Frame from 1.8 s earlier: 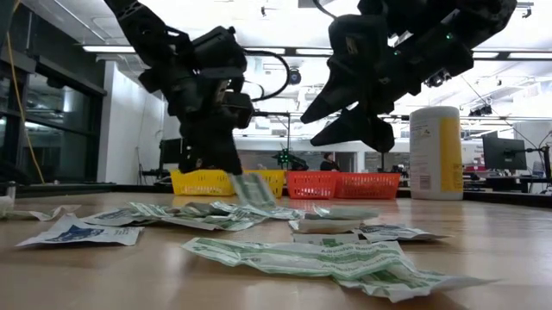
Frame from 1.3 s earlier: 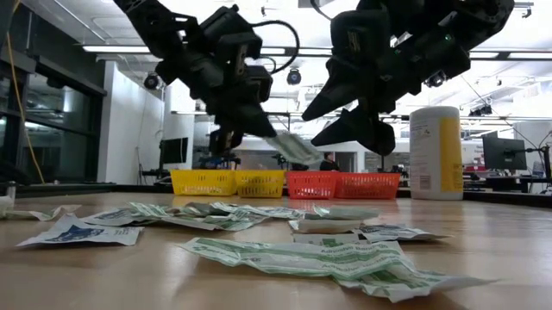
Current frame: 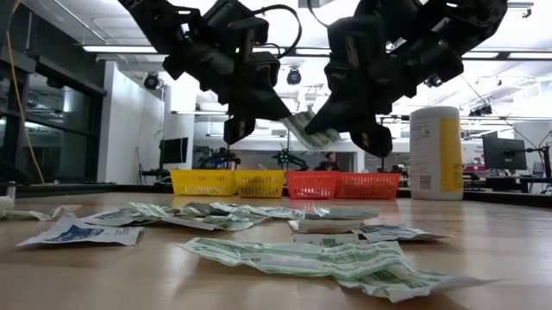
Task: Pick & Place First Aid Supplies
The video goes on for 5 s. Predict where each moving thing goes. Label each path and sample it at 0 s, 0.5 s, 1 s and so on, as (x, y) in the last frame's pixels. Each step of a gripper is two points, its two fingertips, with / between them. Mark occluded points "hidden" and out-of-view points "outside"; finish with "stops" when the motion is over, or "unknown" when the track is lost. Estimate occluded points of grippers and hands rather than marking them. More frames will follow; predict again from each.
green and white wrapped bandage: (310, 129) (325, 139) (347, 131) (361, 149) (363, 171) hidden hidden hidden hidden hidden hidden
robot's left gripper: (287, 118)/(287, 117) (262, 149)/(270, 130) (263, 151)/(270, 134) (262, 154)/(271, 139) (262, 155)/(271, 139) (238, 170)/(247, 156) (206, 183)/(213, 172) (206, 205)/(212, 194) (199, 216)/(204, 203) stops
robot's right gripper: (307, 130)/(307, 131) (319, 146)/(319, 146) (347, 130)/(347, 130) (365, 155)/(365, 155) (367, 161)/(366, 160) (362, 156)/(362, 150) (347, 142)/(349, 141) (340, 131)/(346, 136) (288, 111)/(289, 112) (247, 169)/(247, 169) (249, 184)/(249, 184)

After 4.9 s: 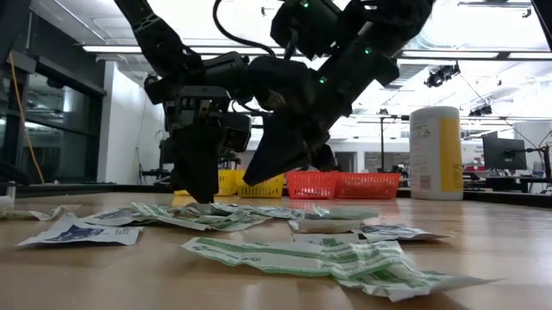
blue and white wipe packet: (223, 208) (223, 208) (223, 208) (222, 207) (221, 205) (220, 203) (223, 201) (226, 201) (236, 190) (257, 142) (268, 88)
robot's left gripper: (199, 216)/(203, 202) (199, 216)/(203, 202) (199, 216)/(203, 202) (199, 216)/(203, 202) (200, 215)/(204, 201) (202, 213)/(207, 197) (205, 213)/(208, 207) (206, 212)/(206, 212) (210, 205)/(210, 205) (241, 148)/(241, 148) (261, 85)/(261, 85)
robot's right gripper: (247, 179)/(247, 179) (240, 175)/(240, 175) (250, 181)/(250, 181) (248, 196)/(248, 196) (243, 207)/(243, 207) (241, 206)/(241, 206) (242, 207)/(242, 207) (242, 171)/(242, 171) (289, 113)/(289, 113) (298, 85)/(298, 85) (279, 54)/(285, 66)

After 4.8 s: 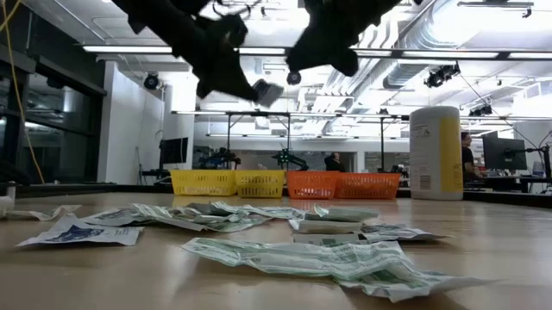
blue and white wipe packet: (267, 93) (271, 81) (275, 71) (276, 66) (278, 62) (283, 69) (304, 106) (311, 143) hidden hidden hidden
robot's left gripper: (256, 99)/(256, 99) (261, 84)/(261, 84) (267, 75)/(267, 75) (270, 70)/(270, 70) (270, 70)/(270, 70) (265, 79)/(268, 72) (244, 70)/(252, 61) (241, 71)/(250, 62) (234, 81)/(243, 72) (233, 82)/(242, 73) (221, 100)/(230, 91)
robot's right gripper: (288, 61)/(290, 66) (278, 58)/(287, 74) (281, 67)/(291, 79) (273, 50)/(279, 63) (275, 53)/(275, 53) (277, 58)/(277, 58) (304, 99)/(304, 99) (311, 140)/(311, 140) (310, 160)/(310, 160) (306, 159)/(313, 162) (296, 126)/(303, 133)

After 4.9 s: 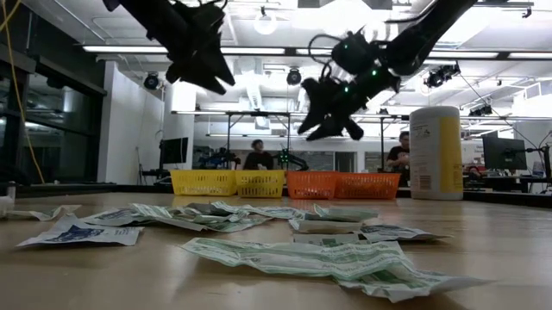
robot's left gripper: (225, 93)/(234, 84) (199, 132)/(206, 120) (172, 158)/(161, 149) (174, 181)/(156, 176) (173, 209)/(155, 209) (173, 221)/(161, 224) (181, 213)/(167, 219) (191, 207)/(167, 214) (198, 181)/(170, 187) (201, 186)/(171, 194) (187, 226)/(156, 233)
robot's right gripper: (298, 133)/(306, 139) (290, 116)/(297, 125) (280, 106)/(287, 117) (277, 99)/(286, 111) (278, 95)/(288, 108) (280, 97)/(290, 110) stops

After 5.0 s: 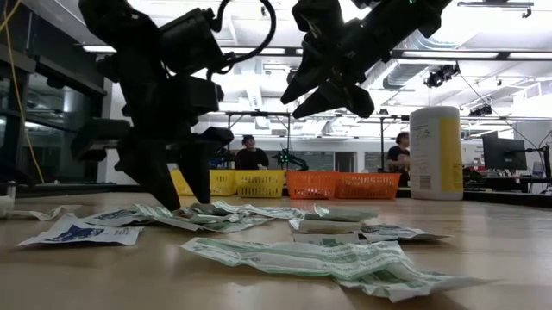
green and white wrapped bandage: (191, 210) (192, 209) (205, 191) (234, 149) (263, 107) (276, 89) (277, 89) (277, 90) (296, 97) (326, 108) (356, 120)
robot's left gripper: (187, 226)/(156, 233) (172, 234)/(163, 235) (190, 197)/(190, 197) (258, 118)/(259, 118) (274, 81)/(274, 80) (272, 82)/(272, 82) (272, 81)/(272, 81) (272, 81)/(272, 81) (262, 81)/(266, 82) (236, 78)/(241, 77) (237, 88)/(243, 83)
robot's right gripper: (283, 100)/(293, 113) (287, 102)/(297, 115) (285, 97)/(294, 110) (273, 81)/(282, 94) (280, 92)/(289, 103) (283, 92)/(290, 100) (281, 93)/(286, 100) (282, 97)/(282, 97) (294, 114)/(294, 114) (340, 120)/(340, 120) (365, 126)/(365, 126)

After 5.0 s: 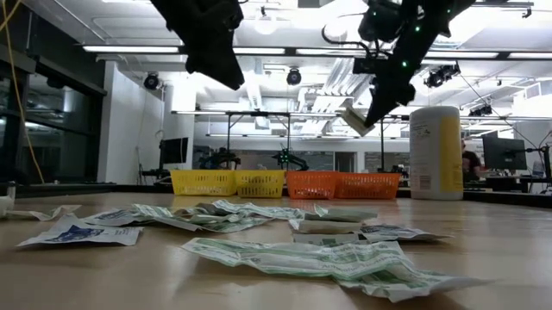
green and white wrapped bandage: (356, 120) (357, 143) (358, 166) hidden hidden hidden hidden hidden hidden hidden hidden
robot's left gripper: (237, 88)/(243, 83) (245, 90)/(252, 84) (233, 109)/(240, 104) (227, 116)/(234, 111) (219, 121)/(225, 117) (192, 126)/(193, 117) (102, 144)/(102, 134) (14, 174)/(16, 164) outside outside outside
robot's right gripper: (365, 126)/(365, 126) (365, 147)/(365, 147) (367, 166)/(367, 166) (367, 159)/(365, 152) (362, 128)/(363, 121) (339, 105)/(343, 110) (337, 94)/(343, 100) (337, 87)/(345, 95) (335, 98)/(345, 106) (326, 99)/(336, 110) (328, 92)/(338, 105)

